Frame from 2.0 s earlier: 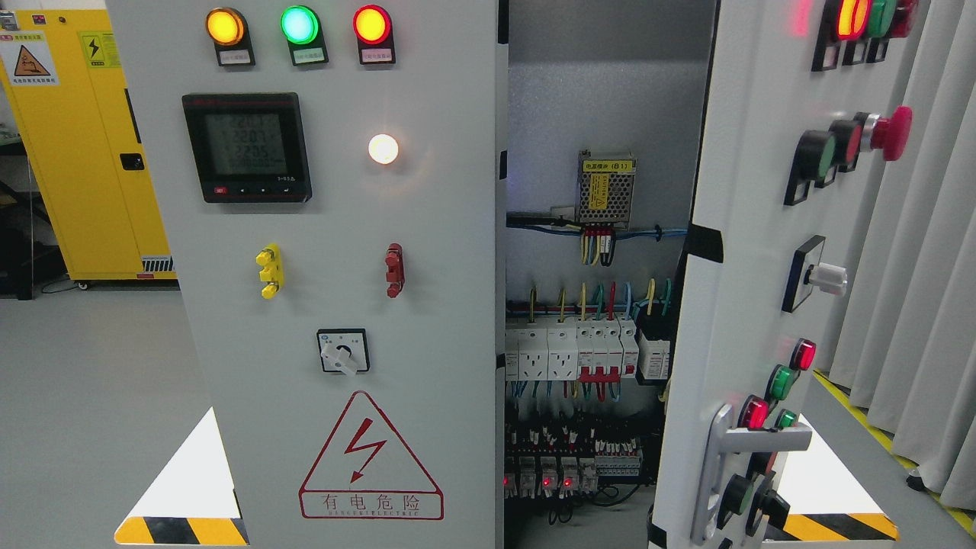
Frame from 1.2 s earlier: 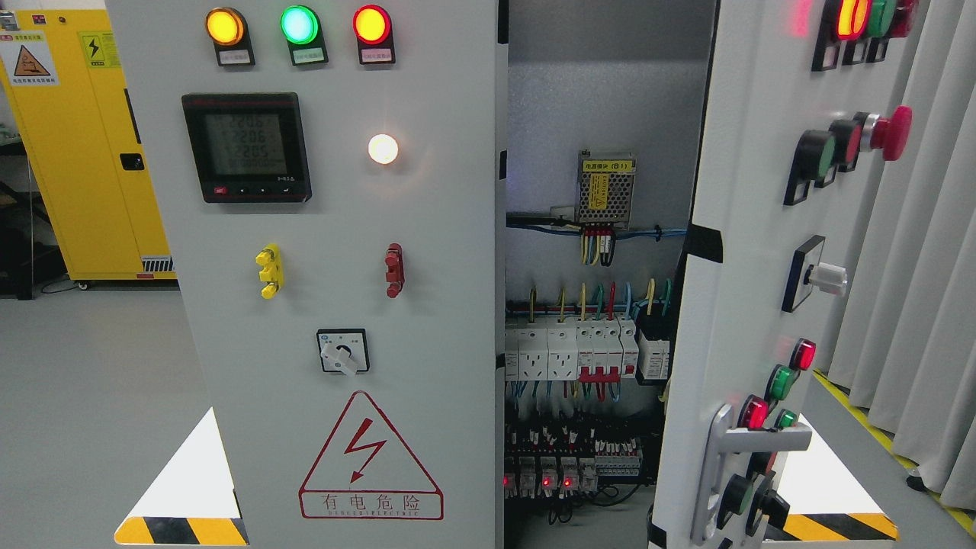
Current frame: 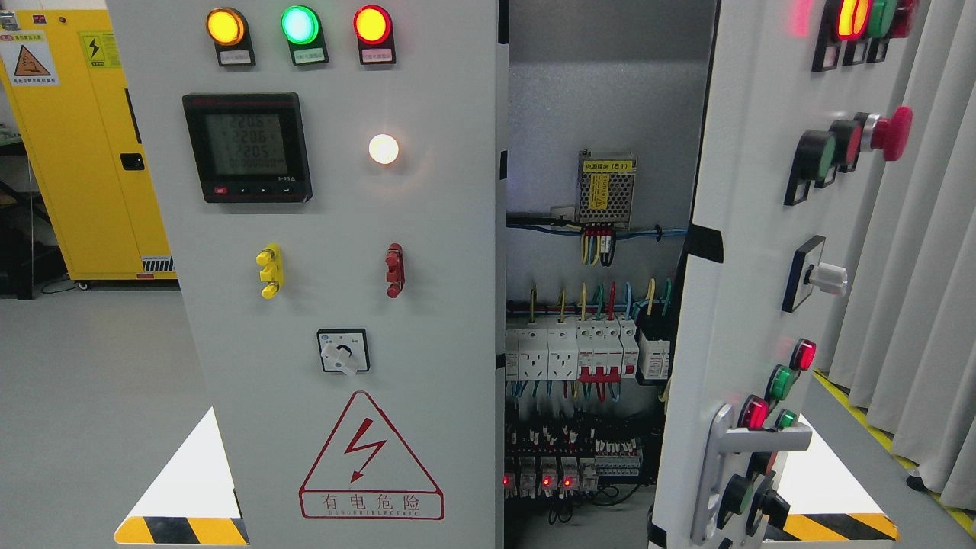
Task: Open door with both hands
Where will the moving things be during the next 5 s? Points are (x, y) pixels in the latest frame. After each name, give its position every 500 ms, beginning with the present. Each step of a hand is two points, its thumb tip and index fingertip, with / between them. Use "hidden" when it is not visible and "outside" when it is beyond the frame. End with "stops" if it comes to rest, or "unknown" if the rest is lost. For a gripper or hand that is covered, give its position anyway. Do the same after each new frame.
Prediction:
grey cabinet door with buttons and handle: (775, 262) (775, 262) (775, 262) (775, 262) (775, 262) (775, 262) (775, 262) (775, 262) (791, 262) (810, 264) (850, 271)
left robot hand: outside outside outside (387, 436)/(491, 427) (434, 362)/(545, 351) (481, 288)/(599, 275) (549, 245)/(662, 239) (615, 235)/(721, 233) (660, 232)/(768, 234) (698, 232)/(808, 237) (754, 239)/(868, 244)

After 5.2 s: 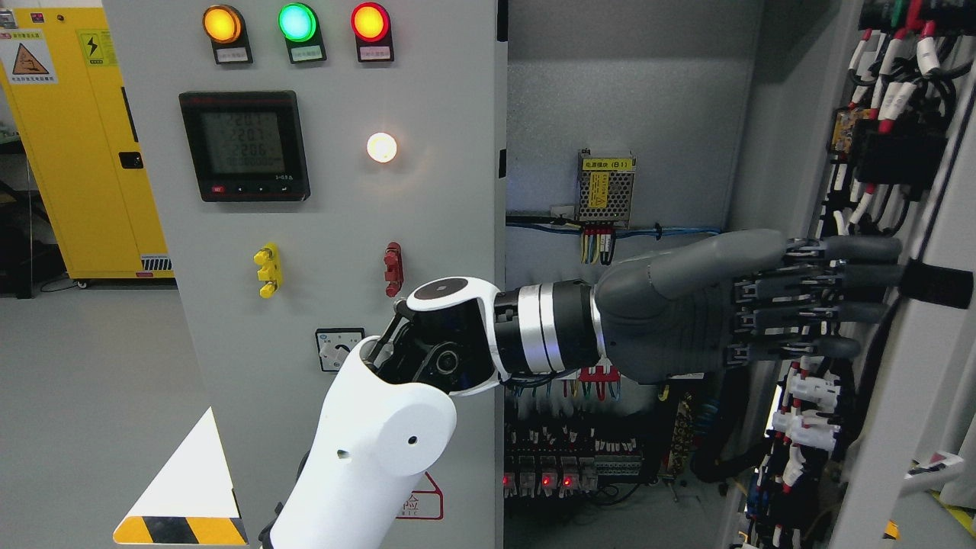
grey cabinet door with buttons and handle: (872, 274) (888, 284) (891, 287) stops
left robot hand: (784, 242)/(900, 249) (895, 265)/(974, 268) (953, 286)/(974, 292) (967, 293)/(974, 300) (974, 301)/(974, 311) (901, 350)/(915, 354) (711, 460)/(761, 439) outside outside outside outside

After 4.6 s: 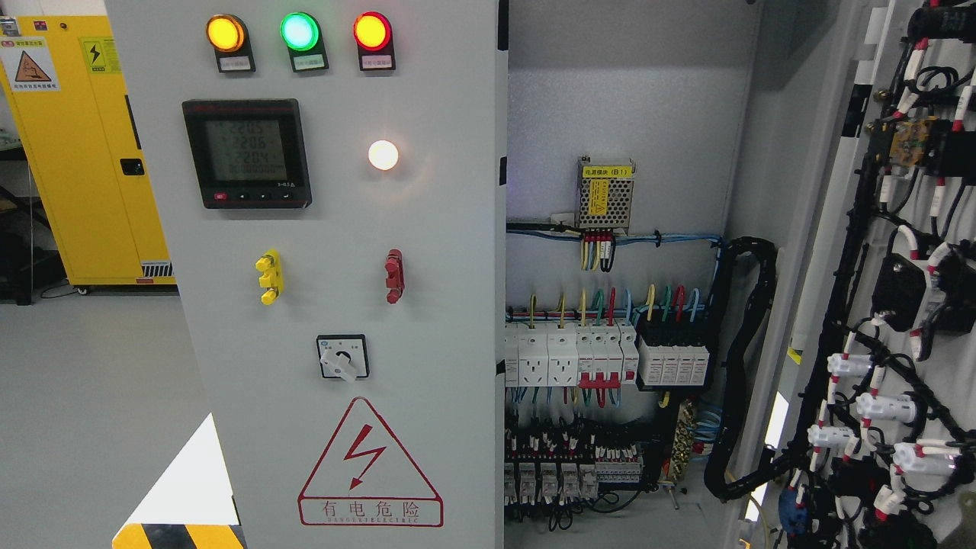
right robot hand: outside outside outside outside outside outside outside outside (549, 547)/(572, 441) (541, 507)/(570, 397) (526, 436)/(567, 322)

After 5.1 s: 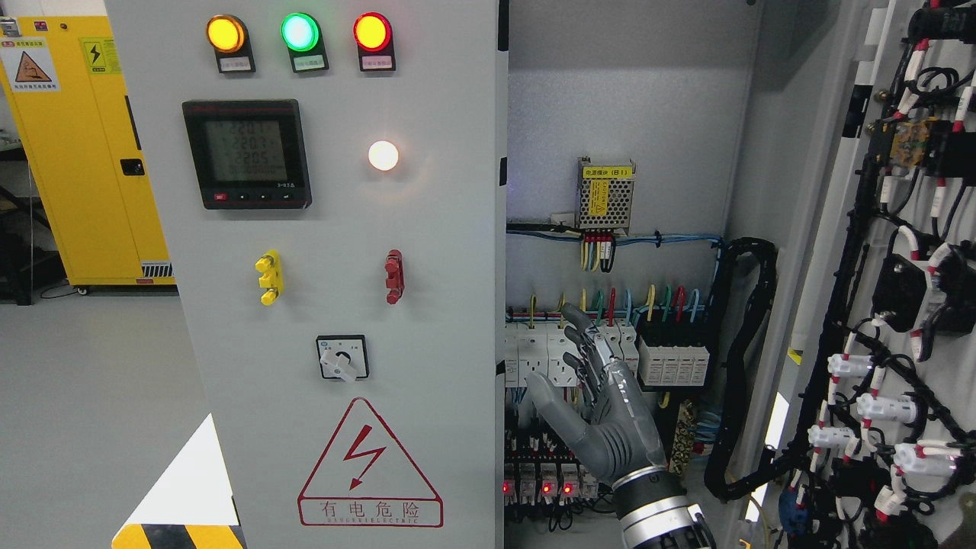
grey cabinet door with meter and warning sign: (336, 267) (336, 267) (336, 267) (336, 267) (336, 267) (336, 267) (336, 267) (336, 267) (333, 268) (322, 270) (212, 274)
right robot hand: (523, 421)/(566, 307) (513, 364)/(549, 285) (499, 326)/(526, 268) (493, 318)/(508, 261) (492, 312)/(496, 257) (494, 310)/(488, 259) (508, 298)/(484, 257) (518, 293)/(480, 259) (518, 300)/(477, 264) (516, 307)/(469, 268) (513, 321)/(462, 277)

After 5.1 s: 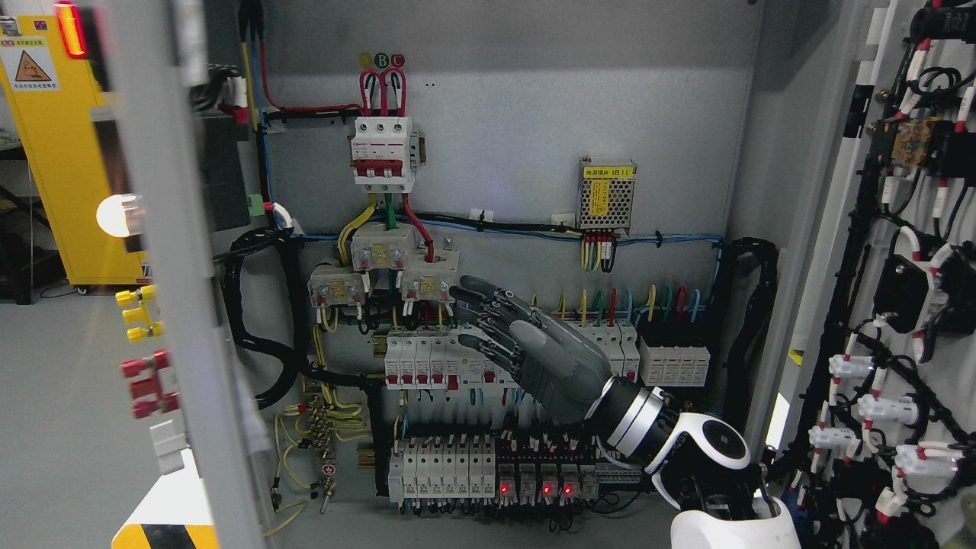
grey cabinet door with meter and warning sign: (183, 274) (95, 297) stops
right robot hand: (512, 325)/(461, 279) (464, 421)/(412, 366) outside outside outside outside outside (381, 547)/(336, 535) outside outside outside

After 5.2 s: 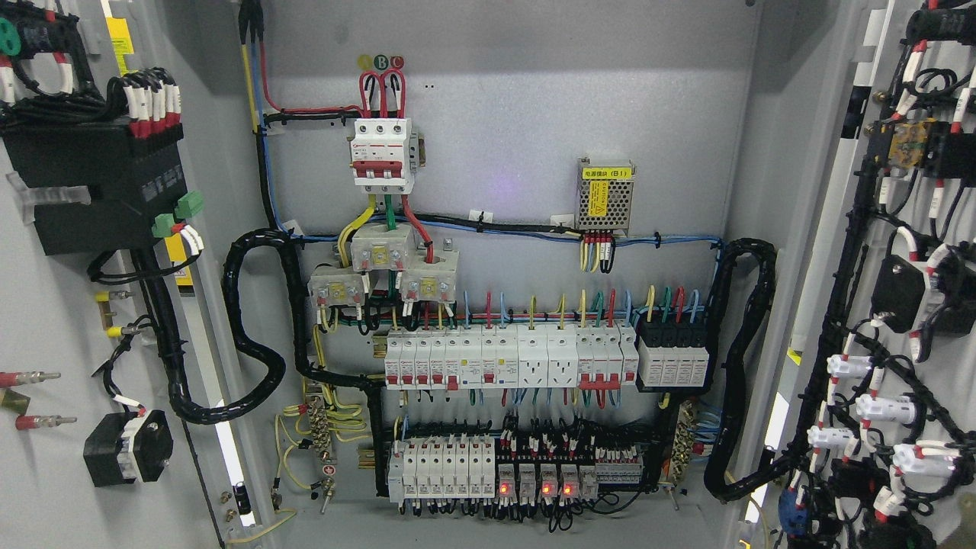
grey cabinet door with meter and warning sign: (95, 297) (95, 297) (93, 298) (91, 299) (87, 300) (83, 301) (79, 303) stops

